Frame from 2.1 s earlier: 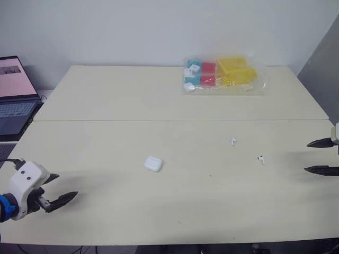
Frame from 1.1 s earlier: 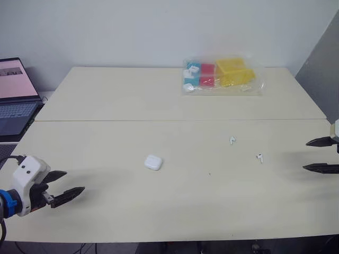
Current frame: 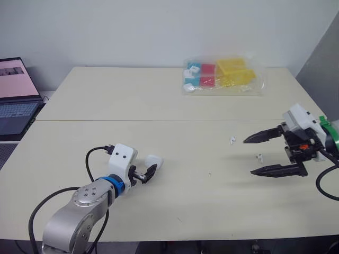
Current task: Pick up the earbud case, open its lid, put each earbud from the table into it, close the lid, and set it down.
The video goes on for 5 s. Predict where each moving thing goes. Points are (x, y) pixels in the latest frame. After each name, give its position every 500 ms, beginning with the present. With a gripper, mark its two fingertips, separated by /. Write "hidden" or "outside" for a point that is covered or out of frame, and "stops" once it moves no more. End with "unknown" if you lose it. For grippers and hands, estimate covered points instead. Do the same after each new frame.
white earbud case: (154, 163) (154, 163) (154, 163) (154, 163) (152, 161) (153, 156) (178, 147) (188, 145) (191, 146) stops
left gripper: (136, 155)/(157, 164) (142, 158)/(161, 167) (144, 157)/(164, 165) (145, 157)/(164, 163) (145, 157)/(160, 164) (146, 151)/(159, 163) (176, 138)/(182, 157) (187, 135)/(191, 155) (190, 136)/(193, 156) stops
right gripper: (243, 142)/(250, 172) (234, 144)/(241, 174) (234, 146)/(241, 176) (234, 145)/(242, 176) (234, 145)/(242, 175) (235, 143)/(241, 172) (232, 142)/(231, 165) (210, 148)/(206, 160) (190, 148)/(186, 152) (186, 149)/(183, 152) (188, 151)/(185, 153)

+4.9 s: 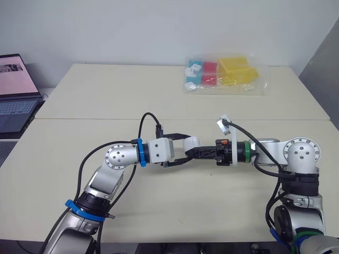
white earbud case: (192, 147) (191, 147) (197, 150) (210, 151) (206, 149) (201, 150) stops
left gripper: (191, 137)/(194, 157) (191, 136)/(195, 158) (179, 134)/(185, 160) (185, 137)/(191, 162) (189, 138)/(197, 161) (194, 135)/(202, 159) (197, 141)/(202, 156) (198, 142)/(202, 157) (198, 142)/(203, 156) (197, 143)/(202, 154) (196, 143)/(202, 154)
right gripper: (188, 151)/(185, 153) (188, 152)/(186, 154) (196, 153)/(194, 156) (212, 147)/(210, 157) (207, 143)/(206, 155) (202, 144)/(202, 155) (201, 144)/(202, 155) (202, 142)/(201, 154) (202, 142)/(202, 154) (202, 142)/(202, 154) (203, 141)/(204, 156)

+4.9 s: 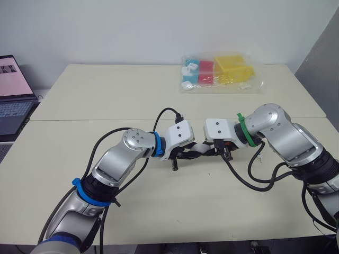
white earbud case: (201, 149) (197, 147) (194, 143) (196, 142) (195, 142) (197, 146) (197, 145) (184, 128) (185, 129) (195, 139) (197, 139)
left gripper: (197, 143)/(202, 154) (192, 142)/(199, 153) (192, 139)/(198, 149) (194, 138)/(199, 148) (192, 138)/(197, 148) (193, 144)/(199, 154) (192, 144)/(198, 154) (181, 128)/(189, 135) (182, 130)/(191, 136) (192, 140)/(200, 147) (193, 140)/(201, 147)
right gripper: (202, 143)/(202, 155) (205, 133)/(209, 160) (208, 122)/(211, 152) (196, 117)/(198, 146) (198, 117)/(198, 146) (199, 109)/(198, 137) (204, 106)/(202, 134) (229, 105)/(223, 130) (269, 132)/(255, 150) (273, 146)/(254, 156) (270, 152)/(251, 159)

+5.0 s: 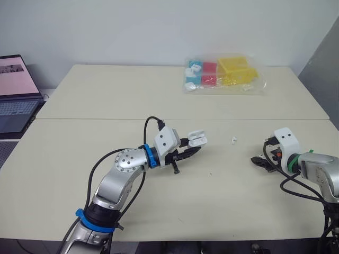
white earbud case: (197, 139) (197, 139) (195, 140) (194, 142) (193, 143) (193, 143) (196, 143) (196, 144) (195, 145) (195, 143) (192, 133)
white earbud: (261, 159) hidden (248, 159) (249, 167) (255, 173) (255, 173) (255, 173) (255, 173) (255, 173) (248, 163) (228, 128)
left gripper: (193, 140)/(201, 147) (193, 140)/(201, 147) (192, 140)/(200, 148) (190, 142)/(198, 150) (190, 143)/(198, 150) (190, 143)/(198, 151) (193, 143)/(201, 151) (192, 145)/(200, 152) (192, 145)/(200, 152) (191, 143)/(199, 150) (189, 133)/(198, 140)
right gripper: (270, 152)/(251, 159) (263, 155)/(256, 158) (246, 157)/(243, 161) (246, 164)/(246, 170) (251, 169)/(252, 177) (257, 160)/(257, 175) (254, 164)/(252, 177) (254, 167)/(252, 179) (253, 169)/(252, 175) (247, 161)/(245, 166) (226, 124)/(224, 131)

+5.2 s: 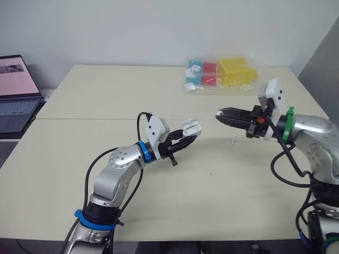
white earbud case: (191, 129) (194, 124) (195, 123) (195, 124) (194, 123) (194, 123) (193, 125) (194, 126) (193, 127) (192, 128) (192, 130)
white earbud: (220, 113) (207, 101) (202, 114) (202, 119) (200, 122) (199, 123) (199, 125) (199, 126) (198, 127) (197, 128) (197, 130)
white earbud: (234, 141) (234, 141) hidden hidden hidden hidden hidden hidden hidden hidden (242, 169)
left gripper: (189, 130)/(197, 136) (192, 126)/(200, 132) (193, 124)/(201, 130) (194, 126)/(202, 132) (192, 125)/(201, 131) (191, 125)/(200, 131) (191, 127)/(199, 133) (191, 128)/(199, 134) (190, 129)/(199, 135) (190, 130)/(198, 137) (189, 131)/(197, 138)
right gripper: (218, 110)/(216, 116) (206, 97)/(202, 103) (202, 110)/(198, 117) (202, 114)/(198, 121) (206, 116)/(199, 127) (222, 116)/(214, 130) (240, 124)/(229, 132) (241, 135)/(230, 138) (241, 142)/(233, 146) (240, 152)/(235, 157) (239, 162)/(238, 168)

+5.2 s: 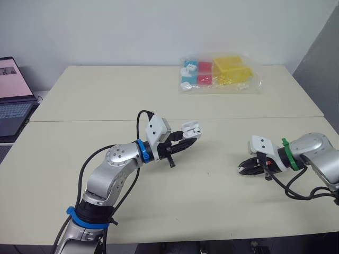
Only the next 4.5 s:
white earbud case: (192, 131) (192, 133) (192, 133) (194, 134) (197, 135) (197, 135) (197, 135) (194, 131) (193, 127) (194, 126)
white earbud: (197, 131) (197, 133) (197, 133) (199, 134) (202, 135) (202, 135) (202, 135) (199, 131) (199, 126) hidden
white earbud: (242, 169) (243, 174) (244, 174) (244, 174) (244, 174) (245, 174) (245, 174) (234, 161) (201, 120) (189, 114)
left gripper: (189, 132)/(197, 139) (189, 134)/(197, 141) (189, 134)/(197, 141) (191, 135)/(199, 142) (194, 136)/(202, 143) (194, 137)/(203, 143) (194, 137)/(202, 143) (191, 132)/(200, 139) (191, 129)/(199, 134) (192, 128)/(200, 133)
right gripper: (238, 166)/(239, 173) (239, 171)/(242, 178) (242, 164)/(245, 175) (243, 162)/(245, 177) (242, 165)/(243, 180) (243, 166)/(243, 178) (244, 171)/(244, 178) (230, 158)/(231, 165) (200, 116)/(197, 123) (189, 111)/(184, 116)

